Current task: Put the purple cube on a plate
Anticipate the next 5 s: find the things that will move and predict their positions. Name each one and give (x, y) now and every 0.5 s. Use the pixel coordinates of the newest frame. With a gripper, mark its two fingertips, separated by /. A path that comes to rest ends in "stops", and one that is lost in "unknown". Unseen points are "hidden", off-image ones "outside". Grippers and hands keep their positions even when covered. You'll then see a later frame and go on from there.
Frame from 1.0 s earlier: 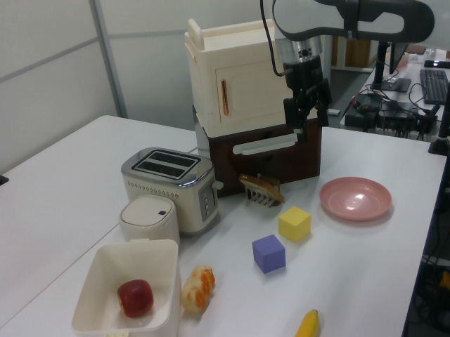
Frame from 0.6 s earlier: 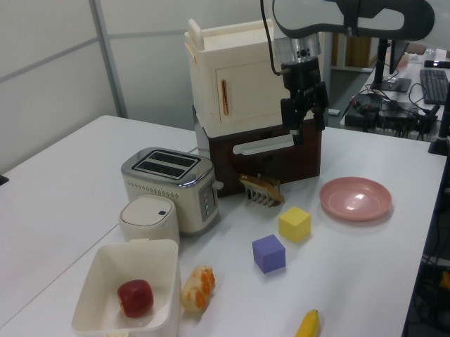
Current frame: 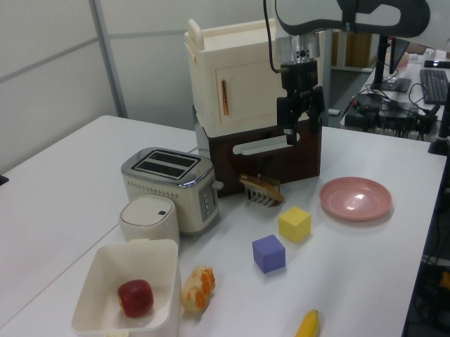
gripper: (314, 136)/(293, 146) (295, 147)/(275, 158) (254, 187)/(246, 205) (224, 233)/(228, 255) (224, 242)/(229, 265) (243, 248)/(255, 266) (255, 243)/(267, 259) (273, 227)/(279, 235) (300, 180)/(308, 190) (280, 211)/(292, 225) (270, 233)/(280, 250)

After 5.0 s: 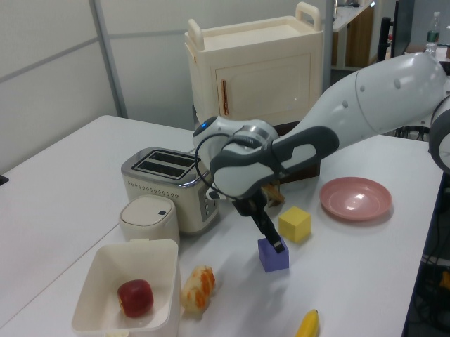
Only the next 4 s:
purple cube: (274, 253) (276, 248) (293, 199) (337, 171) (352, 181) (359, 201) stops
gripper: (270, 234)/(280, 252) (271, 254)/(279, 270) (290, 199)/(296, 210) (336, 169)/(339, 178) (347, 180)/(351, 190) (344, 169)/(348, 183) (327, 147)/(317, 162) (310, 143)/(289, 159) (303, 143)/(275, 158)

